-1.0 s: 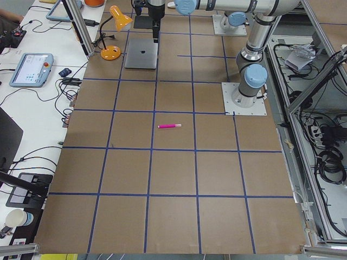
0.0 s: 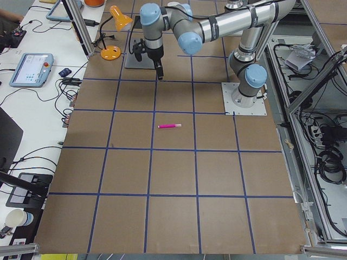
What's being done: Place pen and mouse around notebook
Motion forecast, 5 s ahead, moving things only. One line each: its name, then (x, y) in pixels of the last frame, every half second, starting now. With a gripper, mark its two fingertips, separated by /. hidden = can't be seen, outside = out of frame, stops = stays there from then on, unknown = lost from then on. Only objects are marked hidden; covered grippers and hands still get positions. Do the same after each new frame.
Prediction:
pink pen: (169, 126) (169, 126) (169, 126) (169, 125) (169, 123) (170, 105) (172, 88) (174, 72) (176, 56) (175, 53) (173, 52)
white computer mouse: (173, 5) (173, 5) (173, 5) (173, 5) (173, 5) (164, 5) (156, 7) (151, 13) (146, 20) stops
right gripper: (160, 80)/(159, 70) (166, 113)/(164, 102) (171, 129)/(169, 118) (172, 130)/(170, 122) (171, 125)/(170, 121) (172, 107)/(170, 103) (174, 89)/(171, 86) (176, 72)/(173, 70) (178, 55)/(175, 55) (177, 52)/(174, 52) (175, 52)/(172, 52)
left gripper: outside outside (172, 3)/(172, 0) (173, 5)/(173, 1) (174, 8)/(174, 2) (164, 8)/(164, 2) (156, 10)/(156, 4) (151, 16)/(151, 10) (146, 22)/(146, 17) (147, 14)/(148, 9) (150, 5)/(150, 0)

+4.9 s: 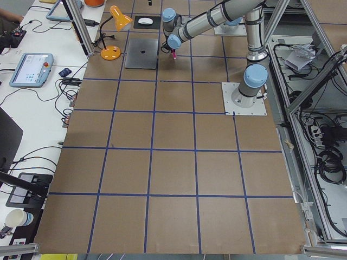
right gripper: (175, 51)/(172, 52) (176, 52)/(171, 52) (177, 51)/(169, 50) (176, 51)/(169, 49) (172, 53)/(170, 48) (167, 54)/(171, 47) (165, 51)/(168, 43) (164, 47)/(166, 39) (162, 44)/(164, 36) (161, 43)/(163, 34) (161, 41)/(162, 33)

